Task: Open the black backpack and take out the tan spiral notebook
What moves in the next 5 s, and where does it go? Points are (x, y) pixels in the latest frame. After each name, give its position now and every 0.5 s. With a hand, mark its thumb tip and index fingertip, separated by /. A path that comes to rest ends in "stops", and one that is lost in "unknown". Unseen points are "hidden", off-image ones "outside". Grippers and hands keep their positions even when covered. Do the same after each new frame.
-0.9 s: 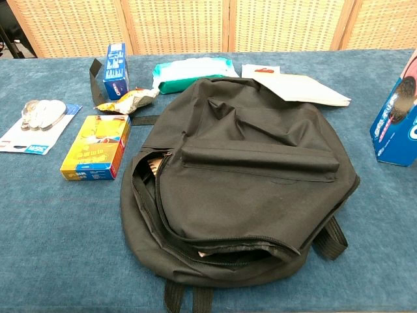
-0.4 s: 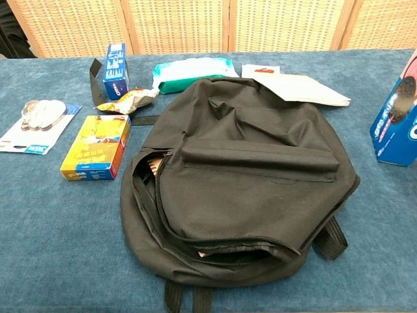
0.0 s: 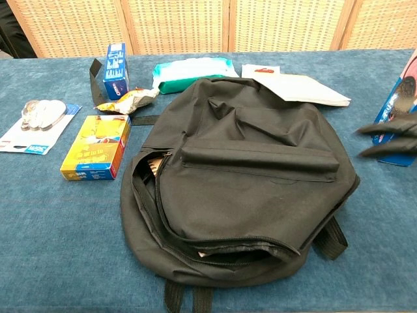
black backpack: (237, 183) (237, 183) (237, 182) (236, 181) (235, 179) (235, 172) (235, 168) (235, 165) (236, 164) (238, 163) (240, 160)
tan spiral notebook: (219, 194) (219, 194) (219, 194) (219, 194) (219, 194) (219, 194) (219, 194) (219, 194) (219, 195) (226, 194) (232, 182)
left robot hand: outside outside outside outside outside (16, 204)/(72, 80) (95, 232)/(164, 129) (155, 244)/(225, 163) (188, 246)/(251, 178) (206, 246)/(265, 188) (216, 226)/(274, 189)
right robot hand: (416, 238)/(358, 155) (343, 304)/(237, 216) (286, 235)/(245, 207) (237, 177)/(226, 172) (229, 102)/(217, 91) (235, 61)/(226, 49) (238, 46)/(230, 35) (244, 40)/(238, 29) (251, 39)/(245, 28) (255, 33)/(248, 23) (259, 30)/(253, 20)

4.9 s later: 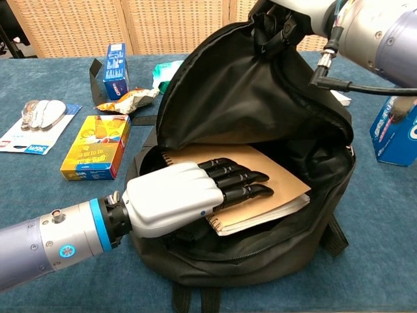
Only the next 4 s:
black backpack: (240, 160) (240, 160) (241, 159) (241, 159) (241, 161) (241, 164) (241, 165) (241, 171) (241, 174)
tan spiral notebook: (233, 183) (232, 179) (232, 167) (232, 150) (227, 125) (180, 54) (74, 24) (58, 94) (57, 117)
left robot hand: (215, 228)/(273, 192) (222, 215)/(278, 177) (226, 194)/(272, 164) (228, 163)/(263, 138) (214, 113)/(240, 76) (150, 19)/(173, 13) (60, 0)/(79, 0) (54, 65)/(54, 0) outside
right robot hand: (259, 31)/(252, 21) (262, 28)/(255, 18) (266, 24)/(259, 14) (268, 26)/(261, 16) (270, 35)/(263, 23) (275, 43)/(268, 32) (274, 46)/(266, 35) (292, 81)/(260, 51) (377, 31)/(334, 24)

